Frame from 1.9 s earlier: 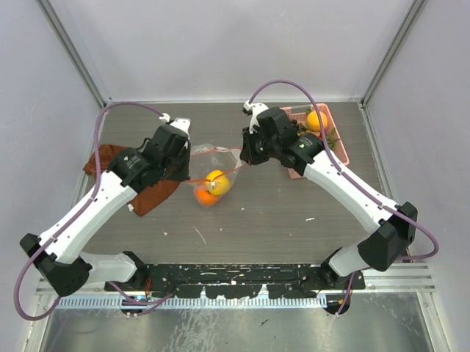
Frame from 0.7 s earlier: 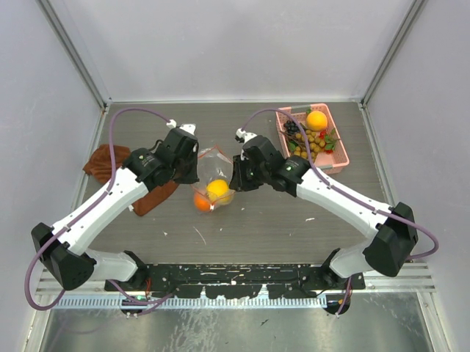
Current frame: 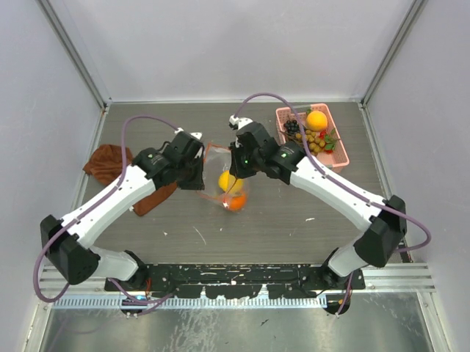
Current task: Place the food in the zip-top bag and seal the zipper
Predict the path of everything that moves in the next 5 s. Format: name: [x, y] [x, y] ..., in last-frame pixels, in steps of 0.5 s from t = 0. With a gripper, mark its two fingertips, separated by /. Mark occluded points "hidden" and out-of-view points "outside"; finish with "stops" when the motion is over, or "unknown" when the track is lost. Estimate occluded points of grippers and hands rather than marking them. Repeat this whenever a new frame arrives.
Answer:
clear zip-top bag with red zipper: [224, 178] [218, 176] [214, 175] [212, 173] [208, 172] stops
yellow lemon: [231, 182] [218, 177] [210, 175] [211, 175] [205, 173] stops
orange: [235, 200] [221, 199] [212, 199] [209, 198] [199, 195] [195, 193] stops
robot's left gripper: [202, 187]/[203, 187] [199, 188]/[199, 188] [190, 171]/[191, 171] [189, 167]/[190, 167] [189, 161]/[190, 161] stops
robot's right gripper: [232, 172]/[232, 172] [234, 171]/[234, 171] [237, 173]/[239, 173] [233, 167]/[245, 162] [272, 139]/[290, 137] [294, 134]/[317, 134] [304, 127]/[328, 124] [303, 120]/[326, 114] [301, 125]/[322, 118] [301, 127]/[320, 121] [302, 119]/[323, 114]

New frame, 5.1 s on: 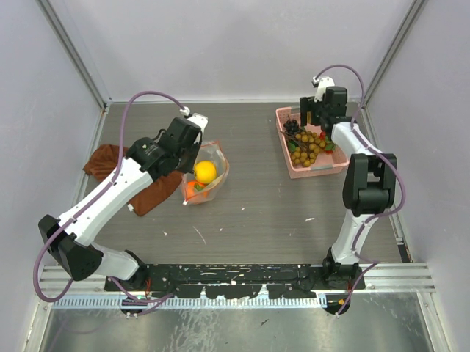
clear zip-top bag with red zipper: [205, 172] [207, 172] [211, 172] [215, 173] [216, 173] [215, 174] [215, 174] [214, 175] [214, 175] [216, 174] [218, 169]
orange: [196, 191] [198, 191] [200, 194] [206, 196] [206, 197] [205, 198] [204, 199] [203, 199] [203, 199] [204, 199] [210, 195]
yellow-orange peach with leaf: [316, 117] [307, 123] [271, 123] [242, 137] [232, 146] [227, 154] [222, 162] [220, 176] [217, 188] [218, 188] [221, 184]
robot's left gripper: [188, 163]/[188, 163] [189, 160]/[190, 161] [195, 162]/[196, 162] [201, 162]/[202, 162] [204, 162]/[205, 163] [205, 163]/[206, 163] [205, 164]/[205, 164] [204, 165]/[205, 166] [202, 166]/[203, 166] [202, 165]/[202, 165] [198, 165]/[199, 165]
robot's right gripper: [302, 117]/[324, 114] [290, 122]/[312, 120] [258, 129]/[278, 124] [227, 146]/[244, 138] [215, 157]/[229, 150] [212, 166]/[226, 159] [212, 170]/[227, 162] [211, 167]/[227, 159] [224, 159]/[242, 151] [227, 160]/[238, 156] [230, 144]/[230, 144]

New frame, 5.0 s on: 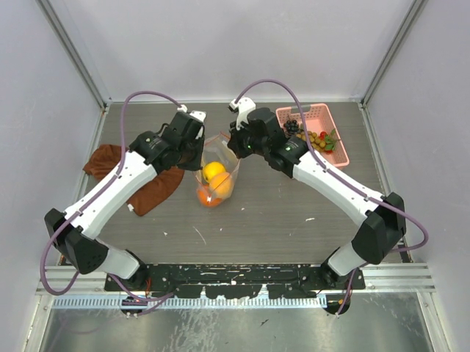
clear zip-top bag with red zipper: [217, 169] [220, 168] [222, 167] [213, 168] [204, 168] [201, 169] stops
yellow lemon: [213, 173] [220, 169] [227, 164] [212, 166] [198, 168] [193, 169] [194, 170] stops
orange: [209, 195] [218, 193] [227, 190] [209, 190] [193, 191] [188, 193] stops
yellow-orange peach with leaf: [221, 184] [227, 182] [233, 180] [220, 180] [207, 181] [203, 182] stops
robot's left gripper: [198, 165]/[199, 165] [194, 160]/[196, 161] [193, 160]/[202, 161] [202, 158]/[204, 159] [188, 150]/[188, 150] [184, 155]/[185, 156] [185, 157]/[186, 158] stops
robot's right gripper: [230, 145]/[230, 145] [232, 136]/[232, 136] [227, 141]/[228, 140] [227, 142]/[227, 141] [224, 146]/[224, 146] [222, 150]/[228, 147] [242, 144]/[255, 137] [283, 129]/[298, 127] [292, 121]/[306, 120] [285, 122]/[302, 122] [286, 128]/[297, 128]

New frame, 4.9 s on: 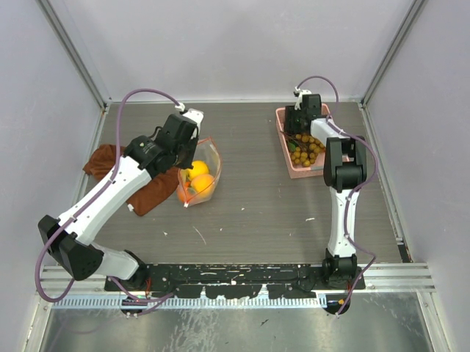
clear zip-top bag with red zipper: [199, 172] [199, 172] [200, 173] [204, 173] [210, 172] [214, 173] stops
yellow lemon: [197, 171] [197, 171] [199, 171] [204, 172] [210, 172] [213, 174] [217, 177] [212, 179] [212, 178] [210, 180] [208, 181]
orange: [188, 192] [188, 192] [189, 193] [195, 194] [201, 195] [204, 197] [213, 201] stops
yellow-orange peach with leaf: [203, 185] [203, 185] [203, 186] [208, 186] [214, 186] [218, 188] [225, 188] stops
bunch of dark grapes: [292, 128] [295, 126] [300, 122] [295, 118] [289, 114] [269, 118] [238, 135] [225, 147] [220, 156] [216, 161] [212, 159]
robot's left gripper: [187, 158]/[188, 159] [188, 159]/[189, 159] [189, 159]/[190, 160] [193, 161]/[194, 161] [197, 154]/[198, 154] [204, 156]/[205, 156] [207, 158]/[208, 158] [207, 161]/[208, 161] stops
robot's right gripper: [285, 128]/[297, 127] [290, 126]/[296, 126] [295, 112]/[303, 111] [301, 103]/[309, 103] [290, 100]/[298, 99] [261, 106]/[268, 104] [228, 122]/[235, 120] [213, 134]/[219, 132] [209, 143]/[215, 142] [209, 154]/[215, 153] [202, 150]/[214, 149]

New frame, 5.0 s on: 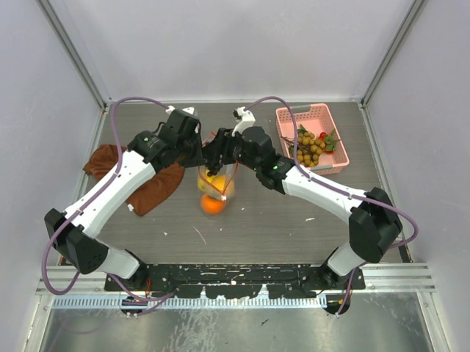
clear zip-top bag with red zipper: [217, 174] [214, 180] [214, 180] [215, 177] [216, 175] [213, 174] [208, 173] [205, 177] [204, 179] stops
yellow lemon: [208, 181] [203, 188] [204, 188] [207, 185] [210, 182] [209, 182] [202, 181] [198, 185] [195, 188] stops
orange: [213, 203] [212, 209] [211, 209] [215, 207] [218, 204] [218, 202] [209, 203] [204, 207] [200, 209] stops
yellow-orange peach with leaf: [222, 187] [220, 193] [220, 193] [223, 190] [225, 188] [224, 186] [217, 187] [213, 191] [209, 194] stops
bunch of dark grapes: [212, 159] [213, 169] [212, 170] [213, 168] [213, 166] [210, 165] [205, 164] [203, 168] [201, 171] stops
robot's left gripper: [205, 162]/[206, 162] [203, 163]/[203, 163] [201, 163]/[202, 162] [199, 163]/[200, 163] [195, 161]/[195, 161] [190, 162]/[191, 162] stops
robot's right gripper: [202, 150]/[214, 149] [206, 151]/[220, 148] [220, 150]/[236, 144] [226, 157]/[235, 153] [230, 146]/[231, 146] [232, 148]/[233, 148] [229, 147]/[233, 144] [256, 139]/[269, 135] [309, 131]/[324, 133] [324, 136]/[336, 143] [327, 135]/[338, 145]

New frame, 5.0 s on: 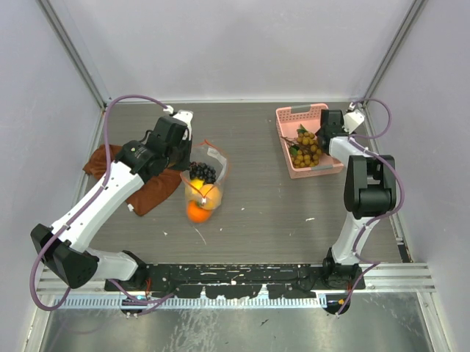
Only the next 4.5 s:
red berry cluster with green leaves: hidden hidden hidden [333, 133] [318, 125] [281, 123] [255, 138] [228, 152] [205, 165] [204, 173]
robot's right gripper: [327, 135]/[337, 145] [332, 140]/[333, 142] [336, 135]/[337, 136] [339, 126]/[340, 126] [326, 122]/[327, 122] [283, 118]/[284, 118] [247, 123]/[248, 123] [222, 141]/[223, 140] [210, 162]/[210, 161] [204, 169]/[209, 167]

